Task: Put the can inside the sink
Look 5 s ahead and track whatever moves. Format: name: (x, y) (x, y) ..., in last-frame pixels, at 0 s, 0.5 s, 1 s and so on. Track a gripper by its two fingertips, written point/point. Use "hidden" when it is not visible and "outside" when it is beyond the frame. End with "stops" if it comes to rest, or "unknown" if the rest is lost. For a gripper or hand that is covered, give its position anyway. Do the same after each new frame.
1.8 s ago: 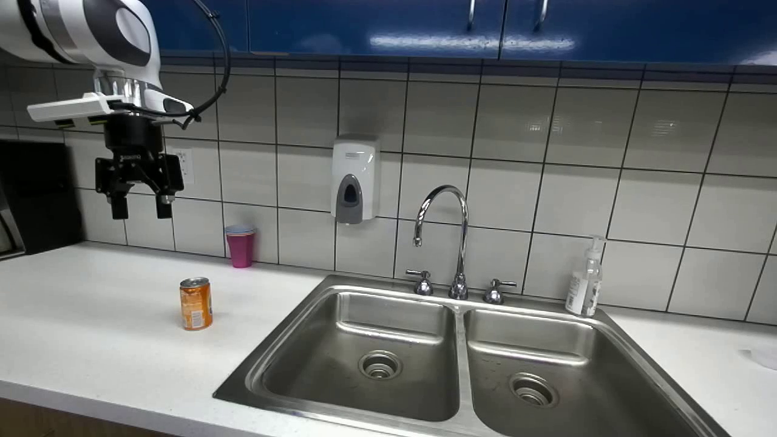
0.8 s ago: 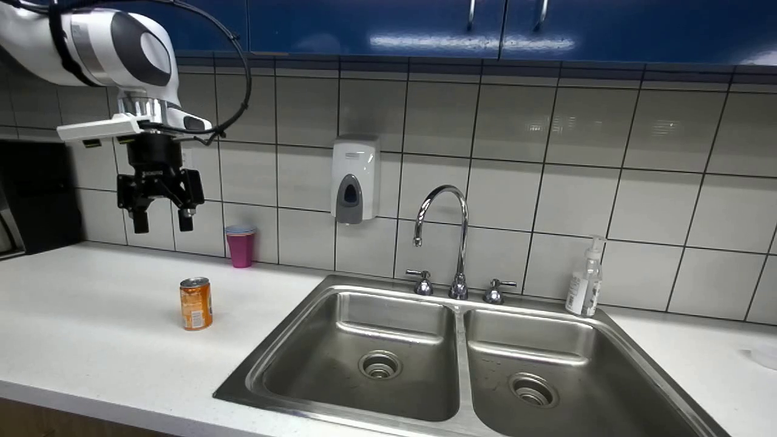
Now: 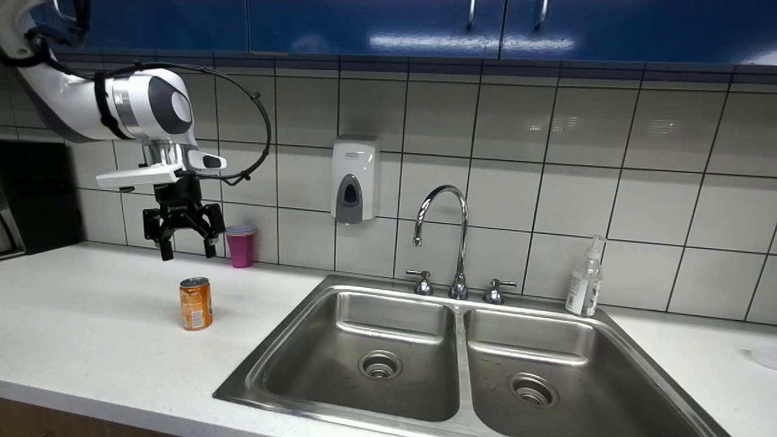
orange soda can: (195, 303) (195, 303) (195, 303) (195, 303) (195, 303) (195, 303) (195, 303) (194, 303) (194, 303) (201, 298) (213, 288)
gripper: (211, 257)/(170, 260) (216, 265)/(175, 269) (214, 272)/(174, 275) (216, 277)/(175, 281) (213, 285)/(172, 289) (216, 295)/(176, 298) (216, 297)/(176, 301) (213, 302)/(184, 305) (210, 302)/(183, 305) (215, 295)/(189, 297) (227, 283)/(202, 284)

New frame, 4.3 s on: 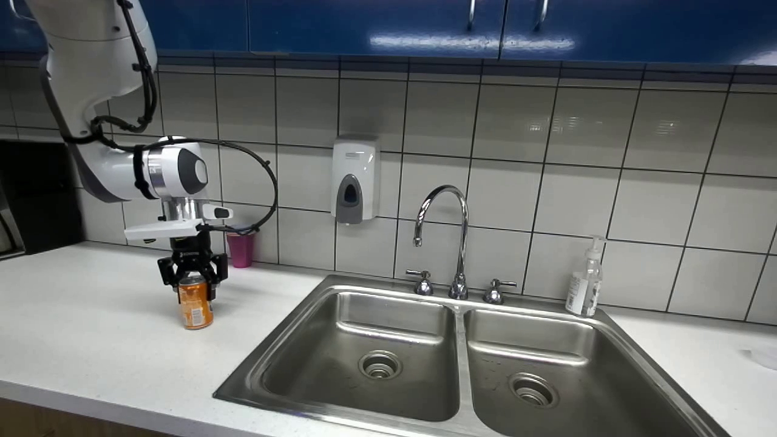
orange soda can: (195, 302) (207, 293) (219, 283) (235, 287) (259, 295) (286, 300) (313, 303) (341, 309) (349, 327) (350, 352) (351, 362)
gripper: (211, 301)/(185, 304) (222, 287)/(196, 288) (235, 283)/(210, 283) (249, 288)/(225, 287) (275, 297)/(252, 295) (300, 303)/(279, 299) (328, 306)/(307, 300) (357, 311)/(337, 306) (361, 332)/(344, 326) (361, 357)/(344, 350) (362, 370)/(345, 363)

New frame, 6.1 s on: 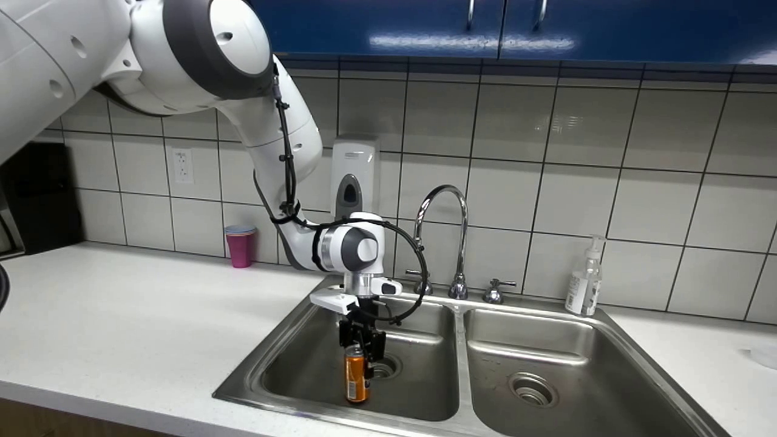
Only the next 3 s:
gripper: (369, 379)/(351, 370) (373, 377)/(348, 366) (370, 349)/(345, 339) (347, 312)/(320, 306) (312, 286)/(282, 283) (286, 280)/(253, 277) (266, 292)/(231, 289)

